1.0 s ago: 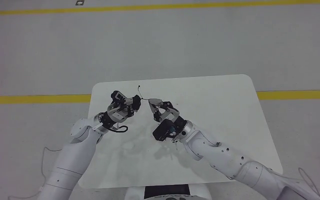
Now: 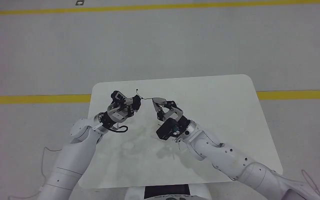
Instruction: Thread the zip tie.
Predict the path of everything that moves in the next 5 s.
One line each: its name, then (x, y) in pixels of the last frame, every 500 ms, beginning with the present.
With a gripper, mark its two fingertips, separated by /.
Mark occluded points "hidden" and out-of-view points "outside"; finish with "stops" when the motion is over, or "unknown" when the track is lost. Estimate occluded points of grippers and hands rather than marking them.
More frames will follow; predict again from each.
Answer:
black zip tie: (143, 97) (145, 97) (147, 97) (150, 97) (150, 97) (151, 98) (152, 99) (153, 99) (153, 99) (155, 101) (158, 103)
robot's right gripper: (152, 99)/(152, 99) (154, 98)/(154, 98) (156, 98)/(156, 97) (158, 97)/(158, 97) (159, 97)/(159, 97) (161, 96)/(161, 96) (165, 94)/(165, 94) (170, 92)/(171, 92) (166, 98)/(181, 85) (172, 105)/(199, 83) (176, 104)/(202, 84)

